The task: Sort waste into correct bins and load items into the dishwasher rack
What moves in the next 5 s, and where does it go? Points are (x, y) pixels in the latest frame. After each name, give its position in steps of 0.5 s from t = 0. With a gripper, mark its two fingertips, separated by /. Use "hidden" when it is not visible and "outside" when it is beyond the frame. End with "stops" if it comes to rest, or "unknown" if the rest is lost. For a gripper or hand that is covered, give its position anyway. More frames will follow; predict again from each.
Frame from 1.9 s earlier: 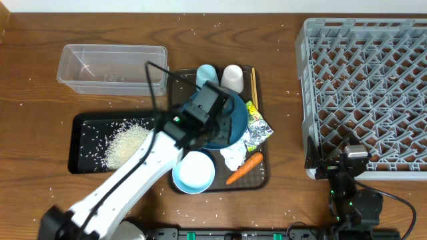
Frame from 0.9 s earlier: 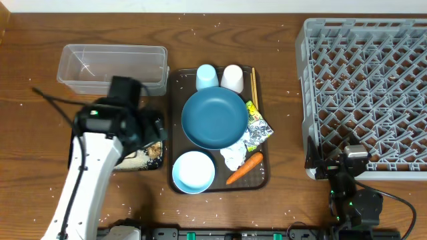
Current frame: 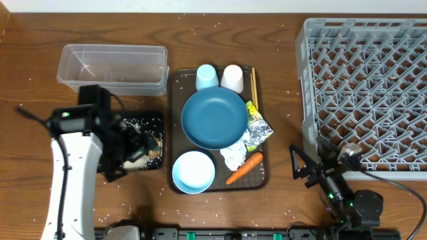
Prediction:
robot's left gripper: (130, 168)/(159, 147) (197, 171)/(228, 174) (224, 171)/(256, 188) (230, 163)/(261, 180) (238, 167)/(261, 181) (235, 168)/(258, 182) (234, 171)/(256, 185) (236, 172)/(256, 186) (239, 173)/(254, 184) (240, 171)/(252, 179) (240, 171)/(251, 179)
robot's right gripper: (294, 144)/(317, 137) (291, 148)/(325, 132) stops

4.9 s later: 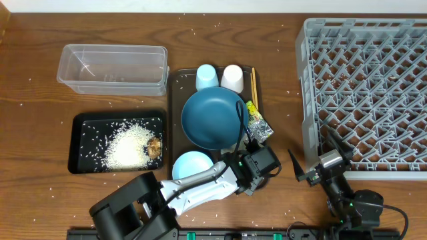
robot's left gripper: (240, 171)/(251, 179) (238, 172)/(248, 179) (242, 174)/(245, 177) (246, 172)/(250, 174) (247, 165)/(251, 167) (170, 136)/(174, 135) (128, 139)/(132, 136) (128, 141)/(130, 137) (121, 147)/(124, 142) (120, 145)/(125, 138) (113, 142)/(123, 130)

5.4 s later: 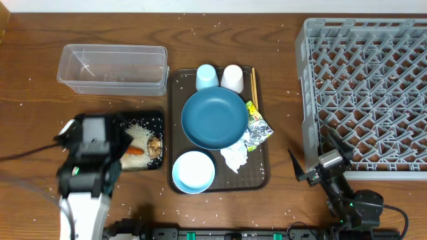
robot's left gripper: (90, 163)/(114, 133) (68, 195)/(82, 157) (72, 197)/(87, 160) stops
robot's right gripper: (291, 148)/(326, 131) (291, 148)/(326, 131) (269, 204)/(285, 167) (271, 199)/(288, 158) (281, 154)/(300, 107) (277, 125)/(281, 86) (252, 80)/(280, 71) (202, 112)/(234, 91) (183, 151)/(202, 133) (169, 188)/(184, 169) (176, 190)/(187, 177)

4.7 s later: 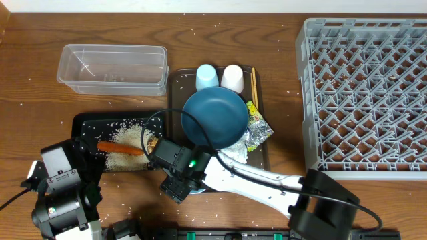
small light blue bowl: (193, 172) (193, 172) (193, 172) (193, 172) (195, 172) (195, 171) (195, 171) (195, 171) (196, 169) (187, 160) (265, 110)
robot's right gripper: (170, 192)/(184, 174) (177, 190)/(187, 178) (177, 194)/(186, 183) (181, 193)/(187, 185) (176, 190)/(182, 183) (178, 188)/(182, 183) (179, 188)/(183, 182) (182, 186)/(184, 184) (185, 185)/(185, 185) (173, 177)/(173, 177) (240, 103)/(240, 103)

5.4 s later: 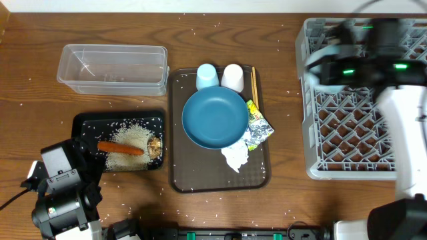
small light blue bowl: (327, 69) (360, 51) (362, 51) (362, 52) (362, 53) (362, 53) (366, 50) (368, 45) (367, 45) (366, 45) hidden
robot's right gripper: (318, 64)/(318, 64) (352, 47)/(352, 47) (359, 45)/(359, 45) (361, 46)/(361, 46) (360, 46)/(360, 46) (358, 49)/(358, 50) (374, 40)/(372, 44) (385, 31)/(382, 38) (351, 49)/(364, 62) (337, 25)/(373, 25) (342, 47)/(367, 46)

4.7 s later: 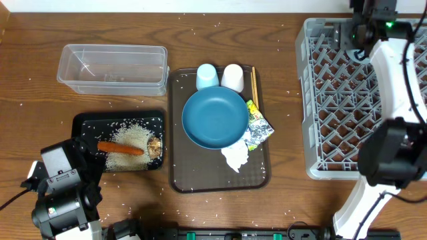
small light blue bowl: (366, 45) hidden hidden (369, 47) (364, 43) (364, 43) hidden (368, 45) (388, 41) (375, 48) (358, 53)
robot's right gripper: (339, 37)/(368, 35) (347, 48)/(367, 47) (348, 51)/(359, 51) (354, 45)/(354, 45) (376, 33)/(377, 34) (348, 32)/(369, 33) (342, 45)/(357, 45) (349, 48)/(349, 48) (380, 32)/(380, 32) (356, 48)/(356, 48) (357, 45)/(357, 45)

